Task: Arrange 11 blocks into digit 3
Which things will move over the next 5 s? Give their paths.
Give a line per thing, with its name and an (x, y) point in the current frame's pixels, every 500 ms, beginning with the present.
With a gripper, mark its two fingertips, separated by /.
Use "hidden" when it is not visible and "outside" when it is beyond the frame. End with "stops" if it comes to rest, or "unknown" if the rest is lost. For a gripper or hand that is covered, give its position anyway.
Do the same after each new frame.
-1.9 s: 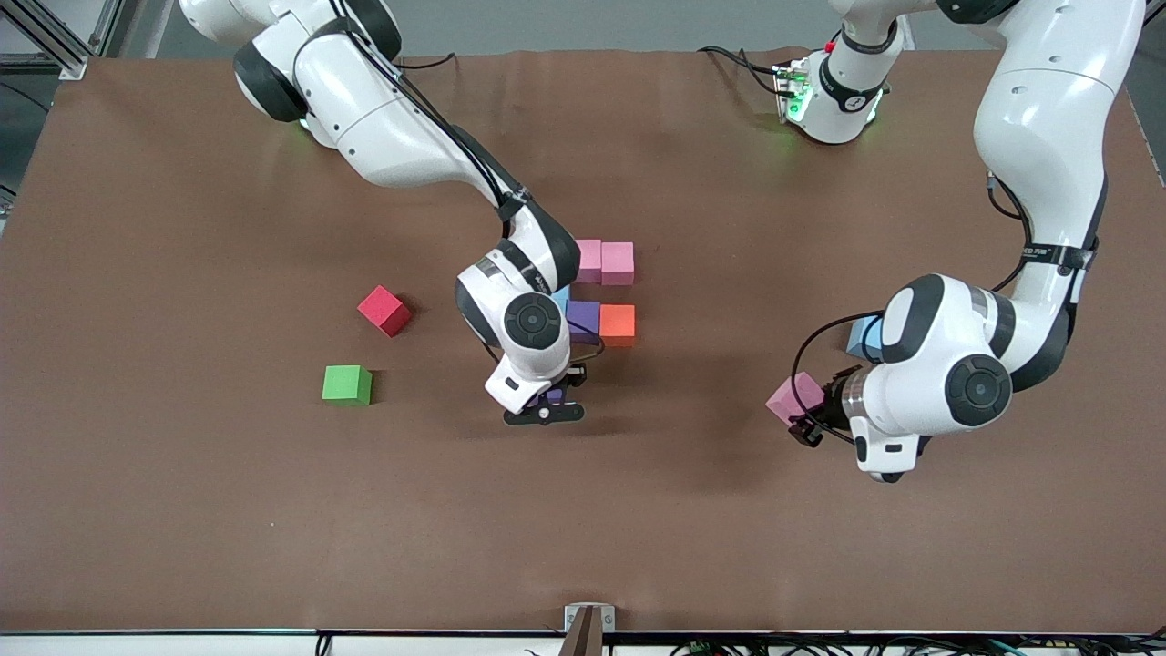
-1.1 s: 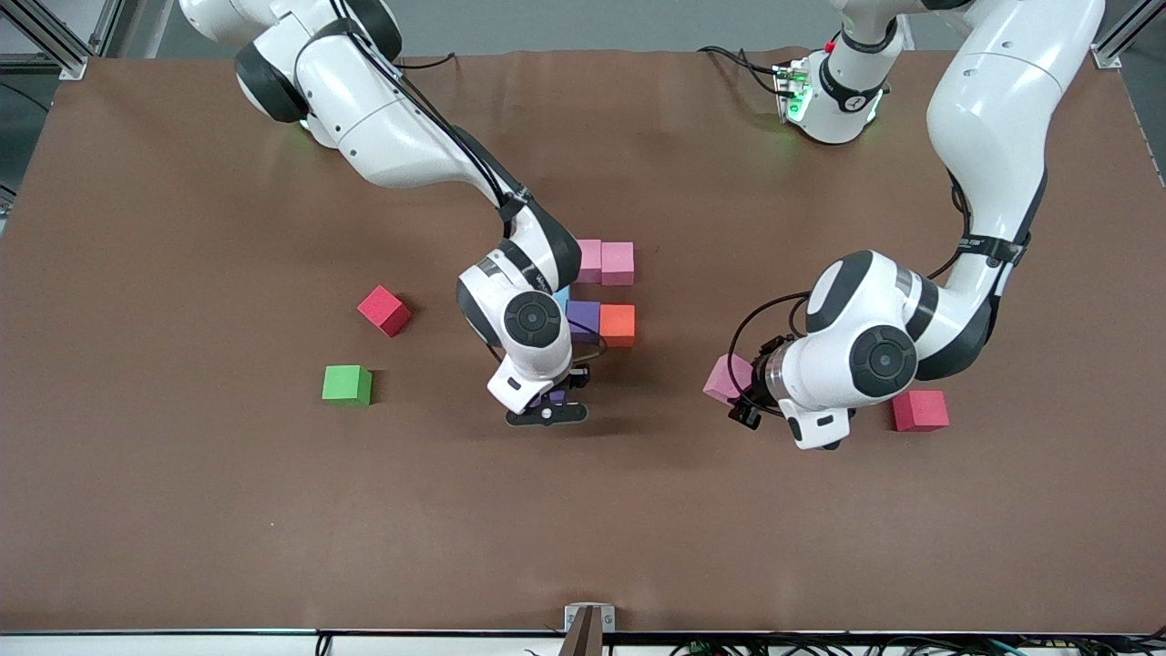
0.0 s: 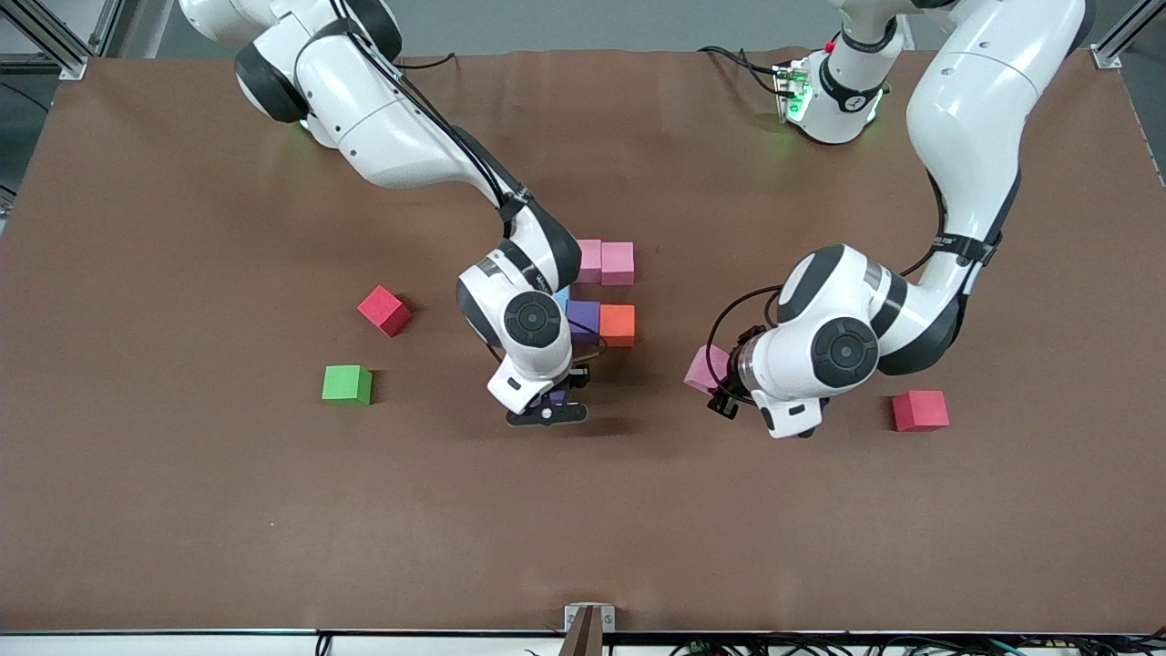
pink block: (709, 370) (709, 370) (703, 373) (695, 375) (675, 368) (652, 364) (641, 368) (630, 375) (623, 382) (604, 388) (593, 387)
robot's left gripper: (714, 392)/(727, 363) (713, 391)/(726, 363) (709, 395)/(721, 366) (701, 396)/(712, 366) (680, 388)/(689, 359) (658, 382)/(662, 352) (647, 385)/(651, 355) (639, 392)/(642, 363) (632, 400)/(635, 371) (613, 404)/(613, 375) (599, 401)/(599, 373)
robot's right gripper: (537, 391)/(565, 389) (536, 391)/(565, 389) (535, 392)/(564, 389) (534, 392)/(565, 389) (521, 394)/(570, 391) (516, 392)/(565, 390) (514, 392)/(563, 390) (519, 388)/(569, 388) (488, 387)/(541, 387) (384, 392)/(443, 394) (236, 376)/(302, 377)

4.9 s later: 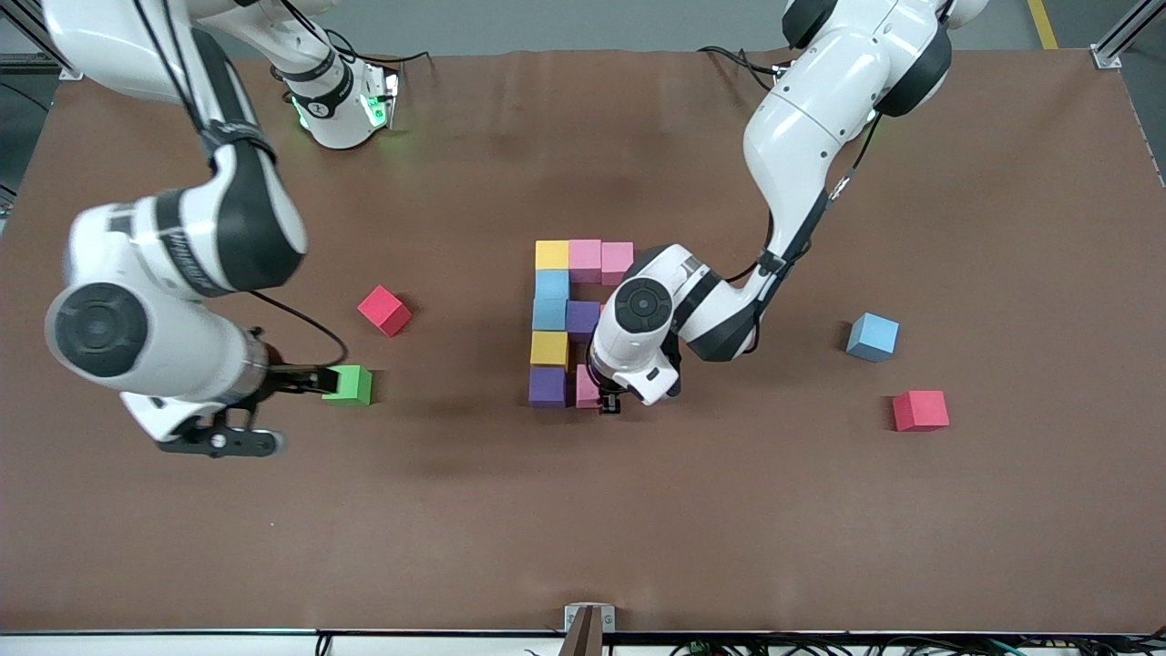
robot's left gripper: (603, 402)/(602, 373) (595, 404)/(594, 376) (593, 404)/(593, 377) (592, 406)/(592, 379) (592, 408)/(591, 381) (598, 421)/(596, 375) (597, 419)/(602, 371) (663, 415)/(686, 366) (787, 417)/(821, 375) (882, 414)/(927, 386) (898, 407)/(948, 394)
robot's right gripper: (258, 382)/(323, 385) (148, 335)/(215, 338) (137, 290)/(204, 294) (102, 266)/(175, 271) (72, 260)/(150, 262) (76, 244)/(154, 246) (83, 238)/(160, 239) (71, 241)/(149, 238) stops

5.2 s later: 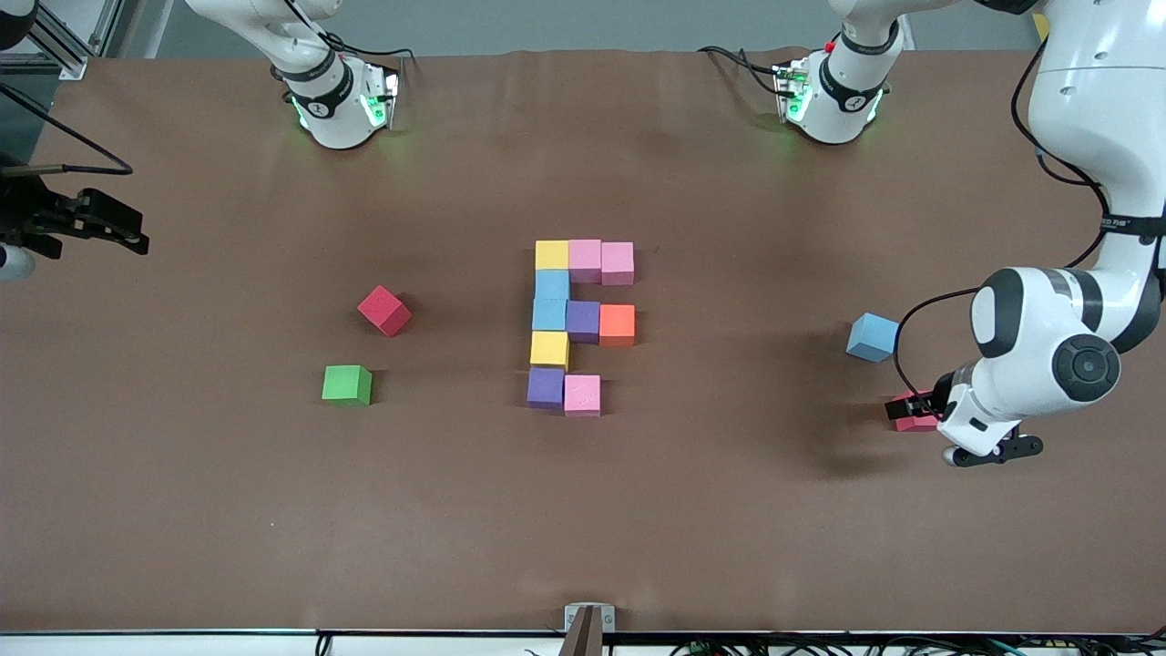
red block: (920, 410) (920, 410) (920, 410) (920, 410) (917, 412) (874, 415) (764, 404) (678, 393) (650, 403) (636, 401) (626, 398)
robot's left gripper: (895, 412)/(945, 403) (913, 414)/(965, 411) (912, 413)/(963, 410) (908, 422)/(955, 420) (905, 425)/(936, 422) (878, 437)/(906, 428) (755, 425)/(776, 404) (676, 415)/(687, 386) (655, 425)/(658, 394) (641, 419)/(641, 389) (633, 415)/(634, 386)

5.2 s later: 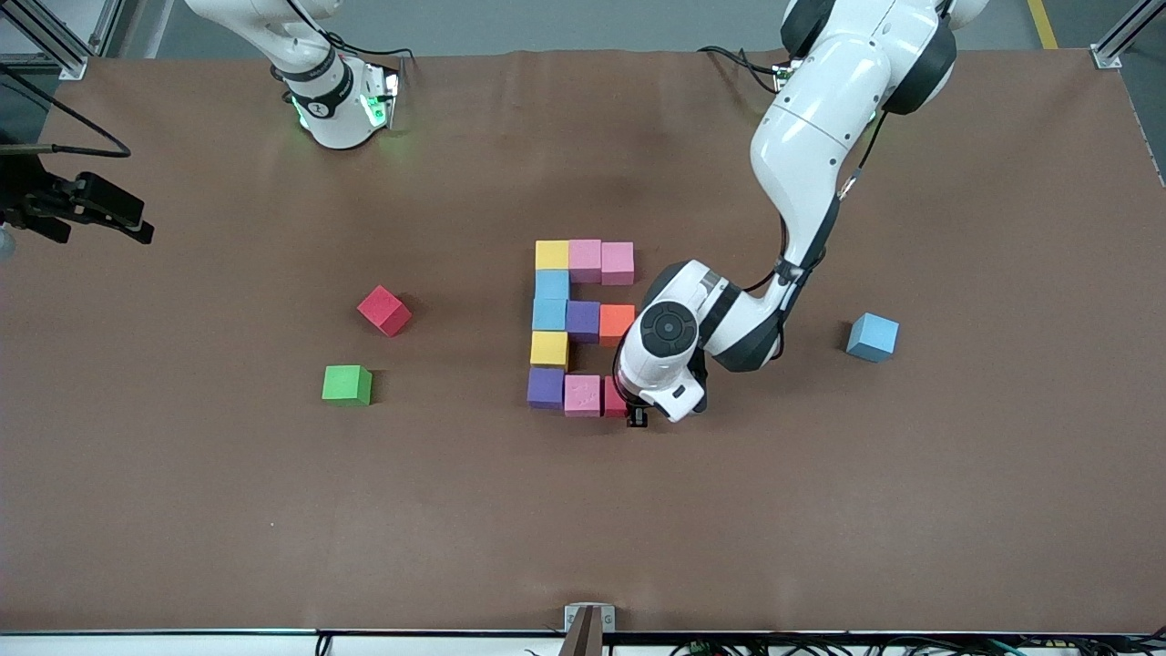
robot's left gripper: (630, 414)/(630, 384) (631, 414)/(629, 384) (624, 414)/(622, 384) (623, 413)/(621, 384) (624, 421)/(628, 375) (670, 425)/(691, 375) (812, 419)/(861, 384) (946, 368)/(1018, 349) (1010, 277)/(1089, 264) (1023, 215)/(1097, 201) (1022, 218)/(1096, 205)

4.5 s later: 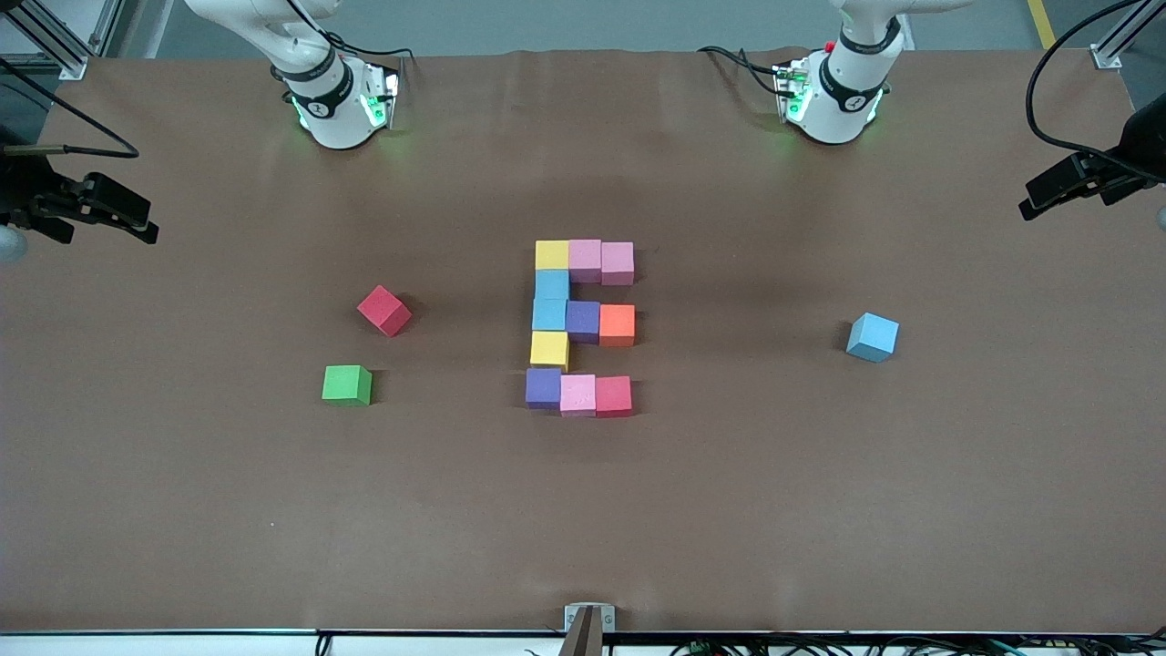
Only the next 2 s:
robot's left gripper: (1023, 215)/(1097, 201) (1022, 218)/(1096, 205) (1007, 215)/(1082, 205) (963, 207)/(1039, 200) (958, 197)/(1034, 191)

